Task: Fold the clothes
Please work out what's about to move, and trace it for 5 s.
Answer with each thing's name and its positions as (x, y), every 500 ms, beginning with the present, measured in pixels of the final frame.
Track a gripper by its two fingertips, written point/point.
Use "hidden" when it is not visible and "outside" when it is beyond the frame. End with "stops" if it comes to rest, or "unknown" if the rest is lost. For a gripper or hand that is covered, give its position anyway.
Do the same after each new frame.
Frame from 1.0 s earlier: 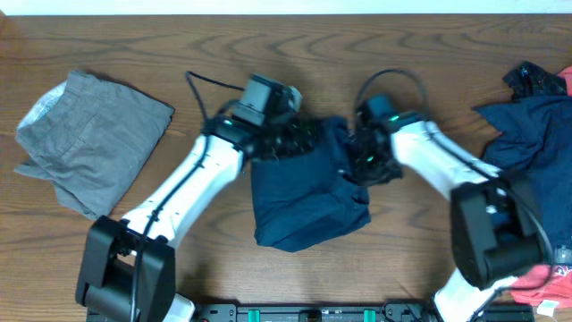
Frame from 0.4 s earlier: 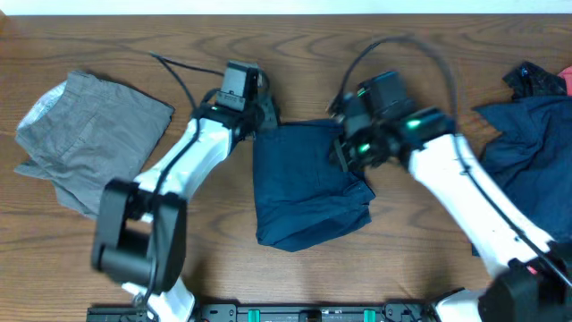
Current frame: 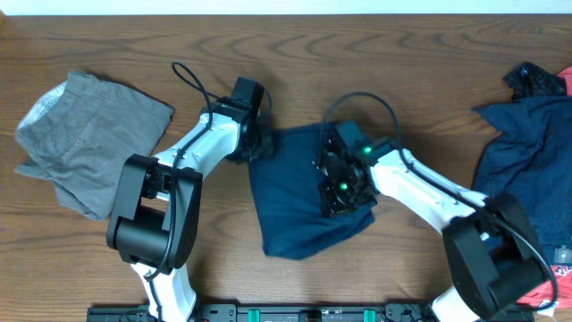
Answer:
folded navy shorts: (309, 190) (317, 189) (333, 179) (324, 173) (258, 133) (200, 121) (148, 134) (100, 146) stops
robot's left gripper: (251, 156)/(268, 152) (245, 214)/(269, 207) (254, 161)/(291, 153) (282, 170)/(313, 165) (265, 153)/(266, 153) (80, 110)/(83, 107) (56, 154)/(83, 117) (170, 142)/(211, 129) (161, 176)/(208, 164) (127, 223)/(181, 213) (123, 229)/(178, 219)
robot's right gripper: (325, 213)/(326, 212) (352, 172)/(359, 171) (356, 169)/(367, 168) (357, 153)/(371, 151) (367, 154)/(382, 151) (369, 156)/(384, 154) (369, 161)/(386, 158) (364, 169)/(398, 167) (397, 165)/(443, 163) (433, 198)/(493, 189) (431, 214)/(489, 206)

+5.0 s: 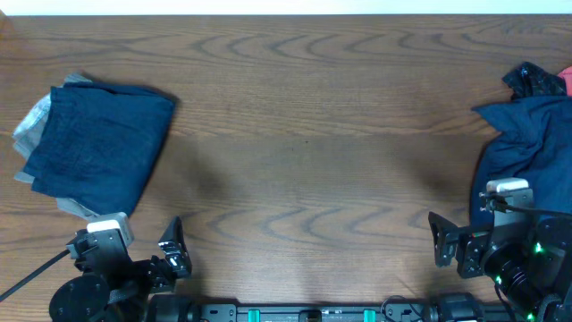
robot's left gripper: (123, 229)/(178, 219) (123, 229)/(178, 219) (123, 229)/(178, 219) (123, 229)/(178, 219) (123, 229)/(178, 219) (123, 229)/(178, 219) (128, 226)/(181, 216) (145, 192)/(192, 185) (152, 184)/(196, 178) stops
robot's right gripper: (431, 215)/(489, 206) (431, 195)/(492, 182) (411, 194)/(466, 177) (393, 190)/(441, 173) stops

